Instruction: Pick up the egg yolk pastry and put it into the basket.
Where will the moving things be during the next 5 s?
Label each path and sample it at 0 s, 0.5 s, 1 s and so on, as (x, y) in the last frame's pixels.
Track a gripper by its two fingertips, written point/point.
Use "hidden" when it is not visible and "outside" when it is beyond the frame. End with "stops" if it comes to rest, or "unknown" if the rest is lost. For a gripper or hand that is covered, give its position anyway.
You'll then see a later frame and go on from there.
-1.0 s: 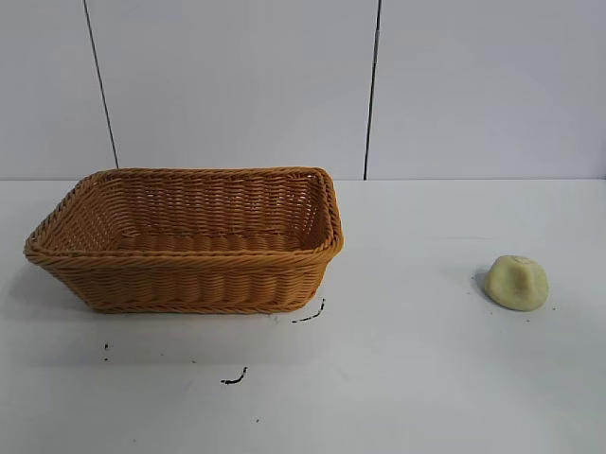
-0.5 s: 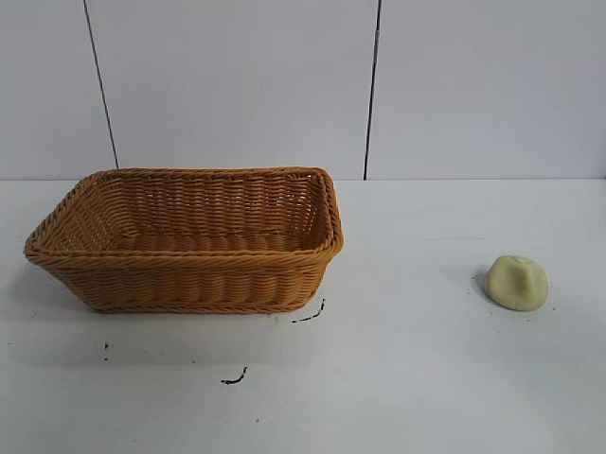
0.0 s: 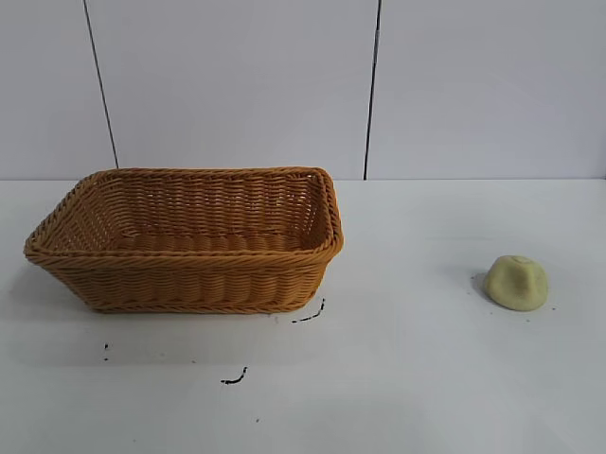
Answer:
pale yellow egg yolk pastry: (516, 283) (516, 283) (516, 283) (516, 283) (516, 283) (516, 283) (519, 258) (523, 219) (482, 119) (383, 106) (244, 142)
robot's right gripper: outside outside (532, 144)/(594, 146) (495, 233)/(551, 234) (479, 264)/(533, 267) (479, 276)/(532, 278) (503, 282)/(516, 283) (511, 230)/(514, 230) (470, 117)/(473, 117) (371, 108)/(373, 107) (229, 138)/(232, 137)

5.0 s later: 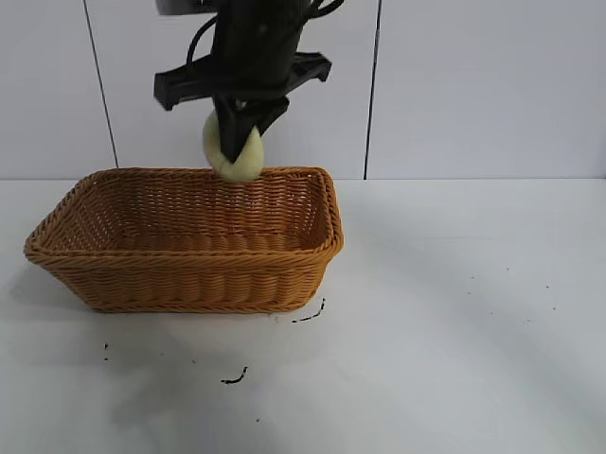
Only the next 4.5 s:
pale yellow egg yolk pastry: (233, 146) (227, 211) (226, 244) stops
robot's right gripper: (224, 146)/(226, 146) (215, 223)/(218, 222) (201, 220)/(250, 204) (273, 143)/(321, 133) (441, 133)/(490, 130) (486, 125)/(538, 125) (574, 95)/outside outside outside outside

